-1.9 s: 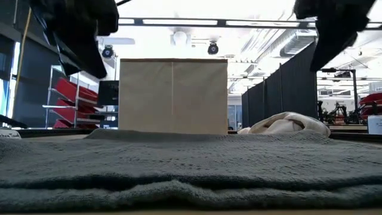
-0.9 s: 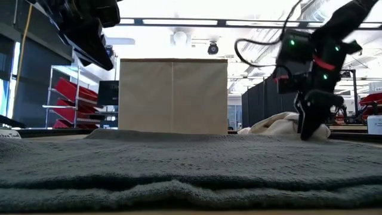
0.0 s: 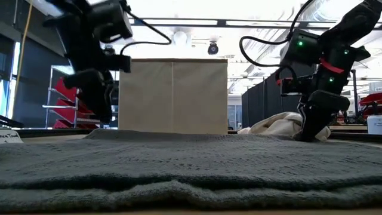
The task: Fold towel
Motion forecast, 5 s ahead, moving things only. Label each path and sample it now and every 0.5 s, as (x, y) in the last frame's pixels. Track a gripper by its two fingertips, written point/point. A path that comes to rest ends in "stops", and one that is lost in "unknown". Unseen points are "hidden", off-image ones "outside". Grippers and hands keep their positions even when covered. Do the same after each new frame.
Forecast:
dark gray towel: (191, 166) (190, 167) (199, 151) (208, 133) (215, 124) (215, 134) (209, 137) (206, 141) (203, 143) (203, 143) (212, 140)
robot's left gripper: (110, 117)/(108, 120) (103, 137)/(103, 138) (103, 134)/(103, 134) (129, 79)/(129, 79) (101, 92)/(101, 92) (91, 93)/(90, 92) (66, 109)/(58, 98) (82, 113)/(76, 104) (69, 106)/(64, 105) (42, 134)/(30, 135) (81, 144)/(76, 144)
robot's right gripper: (295, 154)/(294, 154) (296, 155)/(295, 155) (295, 145)/(295, 145) (293, 89)/(293, 89) (327, 93)/(327, 93) (361, 114)/(359, 114) outside/(381, 125) (373, 127)/(362, 127) (358, 124)/(367, 124) (361, 165)/outside (357, 163)/(359, 163)

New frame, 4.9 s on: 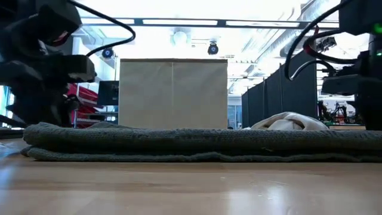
dark gray towel: (203, 143) (248, 127) (210, 127) (192, 130) (189, 133) (190, 137) (190, 138) (192, 139) (216, 141) (253, 145) (348, 147)
robot's left gripper: (74, 142)/(67, 142) (112, 145)/(110, 144) (125, 146)/(124, 144) (123, 146)/(121, 145) (98, 134)/(93, 132) (132, 80)/(131, 78) (125, 126)/(125, 126) (112, 103)/(112, 103) (74, 74)/(74, 74) (58, 81)/(58, 81) (63, 83)/(63, 83)
robot's right gripper: (362, 170)/(365, 170) (286, 94)/(288, 95) (176, 95)/(177, 96) (150, 98)/(157, 104) (178, 72)/(193, 83) (227, 102)/(229, 103) (227, 144)/(227, 144) (234, 150)/(234, 150) (182, 119)/(182, 119) (286, 166)/(286, 166) outside

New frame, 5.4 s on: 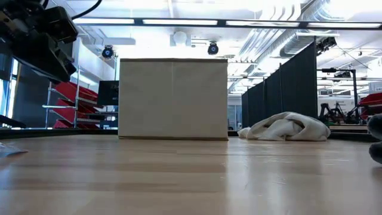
white towel: (286, 128) (286, 128) (286, 128) (286, 128) (286, 128) (286, 128) (287, 125) (299, 99) (289, 69) (203, 75) (251, 95)
robot's left gripper: (69, 76)/(69, 76) (89, 42)/(89, 42) (100, 40)/(100, 40) (117, 55)/(117, 55) (120, 66)/(120, 66) (120, 73)/(120, 73) (121, 76)/(121, 76) (124, 75)/(124, 75) (127, 72)/(127, 71) (130, 51)/(130, 51) (128, 48)/(128, 48)
robot's right gripper: outside (343, 31)/(343, 31) (301, 51)/(301, 51) (302, 66)/(302, 66) (305, 96)/(308, 95) (284, 126)/(290, 123) (283, 125)/(284, 124) (299, 68)/(299, 68) outside outside (239, 17)/(239, 17)

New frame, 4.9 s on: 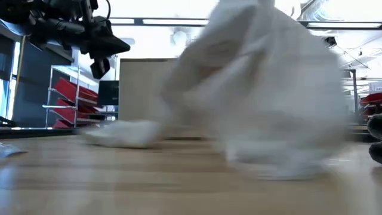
white towel: (251, 99) (253, 79) (242, 101) (230, 123) (226, 131) (226, 131) (226, 131) (225, 131) (233, 133) (217, 102) (193, 86)
robot's left gripper: (129, 48)/(129, 48) (126, 49)/(126, 49) (125, 50)/(125, 50) (115, 45)/(115, 45) (121, 41)/(121, 40) (125, 49)/(125, 49) (125, 63)/(125, 63) (124, 64)/(124, 64) (124, 65)/(124, 65) (137, 29)/(137, 29) outside
robot's right gripper: (236, 17)/(236, 17) (221, 21)/(221, 22) (189, 43)/(193, 61) (275, 39)/(273, 52) (325, 107)/(328, 107) (332, 146)/(335, 145) (319, 144)/(322, 144) (317, 151)/(321, 152) (332, 143)/(332, 143) outside outside

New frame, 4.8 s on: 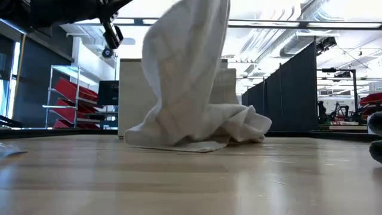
white towel: (193, 91) (193, 78) (202, 74) (196, 78) (176, 94) (156, 117) (136, 139) (139, 139) (145, 137) (151, 135) (172, 137)
robot's left gripper: outside outside outside outside outside (122, 32)/(122, 32) (121, 32)/(121, 32) (110, 22)/(110, 22) (112, 25)/(112, 25) (108, 35)/(108, 35) (114, 89)/(114, 89)
robot's right gripper: outside outside outside outside outside (195, 40)/(194, 51) (210, 72)/(205, 74) (202, 110)/(199, 110) (201, 122)/(200, 122) (227, 94)/(227, 94) (257, 62)/(257, 62)

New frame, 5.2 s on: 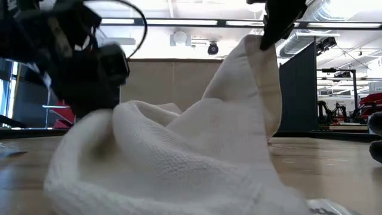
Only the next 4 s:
white towel: (182, 140) (188, 121) (198, 115) (198, 113) (198, 113) (198, 116) (197, 105) (178, 67) (180, 62)
robot's left gripper: (114, 108)/(114, 108) (130, 130)/(130, 130) (125, 92)/(125, 92) (91, 16)/(90, 13) (59, 77)/(18, 52) (24, 160)/outside (22, 126)/(21, 125) outside outside
robot's right gripper: (255, 66)/(255, 66) (277, 58)/(277, 58) (281, 62)/(281, 62) (281, 64)/(281, 64) (283, 65)/(283, 65) (286, 69)/(286, 69) (283, 63)/(283, 63) outside outside

